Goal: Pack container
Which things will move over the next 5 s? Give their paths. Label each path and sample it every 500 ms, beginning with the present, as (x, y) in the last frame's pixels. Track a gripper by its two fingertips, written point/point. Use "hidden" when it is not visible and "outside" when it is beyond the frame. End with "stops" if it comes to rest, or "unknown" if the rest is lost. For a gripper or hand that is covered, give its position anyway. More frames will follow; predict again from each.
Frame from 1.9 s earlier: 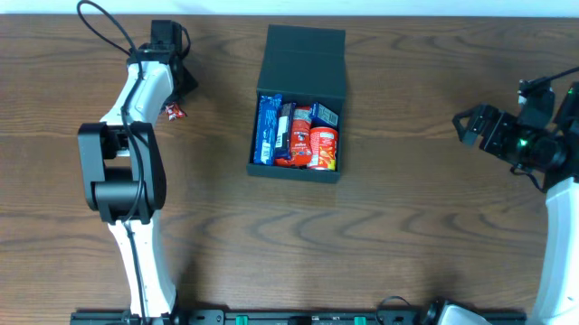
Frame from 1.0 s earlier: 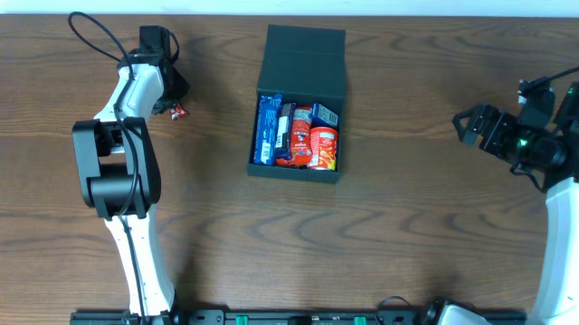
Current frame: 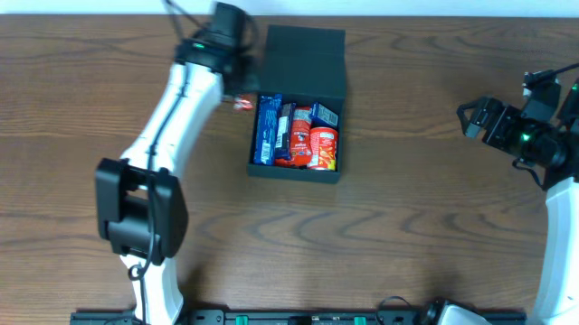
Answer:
red KitKat bar: (240, 79) (286, 110) (303, 123) (301, 126) (300, 127) stops
dark green box with hinged lid: (299, 104) (299, 104) (299, 104) (299, 104) (299, 104) (299, 104) (299, 104) (299, 103) (296, 94) (297, 88) (297, 89)
robot's left gripper: (237, 82)/(245, 81) (295, 109)/(304, 110) (297, 124)/(308, 125) (287, 122)/(312, 123) (222, 86)/(223, 85) (212, 72)/(213, 72) (241, 65)/(241, 65) (254, 74)/(254, 73) (257, 74)/(257, 74) (255, 49)/(255, 49) (254, 33)/(254, 32)
robot's right gripper: (460, 108)/(499, 126) (460, 107)/(500, 123) (459, 110)/(499, 125) (459, 110)/(499, 125) (455, 124)/(460, 126) (417, 103)/(417, 103) (358, 90)/(358, 90) (342, 82)/(342, 82) (332, 65)/(332, 65) (330, 68)/(330, 68) (333, 45)/(333, 45)

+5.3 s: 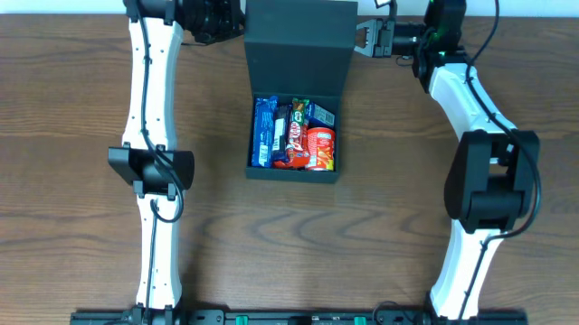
dark green box with hinged lid: (298, 89) (295, 113) (293, 138) stops
robot's left gripper: (251, 27)/(252, 27) (248, 44)/(249, 44) (245, 46)/(246, 46) (218, 41)/(218, 41) (185, 35)/(186, 35) (178, 179)/(179, 179) (171, 241)/(217, 249) (172, 244)/(218, 249) (151, 218)/(201, 228) (161, 219)/(206, 226) (165, 224)/(208, 230)
robot's right gripper: (334, 37)/(334, 37) (335, 39)/(335, 39) (324, 39)/(324, 39) (343, 66)/(343, 66) (427, 47)/(427, 47) (401, 164)/(401, 164) (368, 234)/(403, 217) stops

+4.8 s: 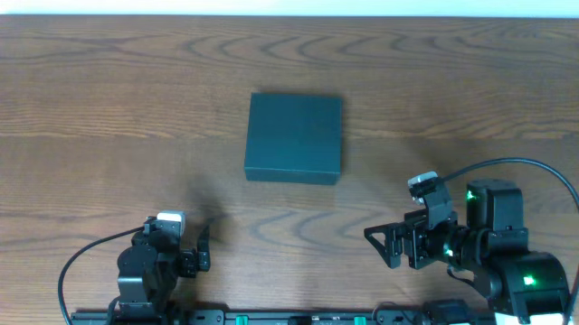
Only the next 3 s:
robot's right gripper: (367, 233)/(404, 219) (367, 233)/(404, 219) (372, 231)/(412, 213) (378, 225)/(421, 203) (375, 233)/(417, 211) stops

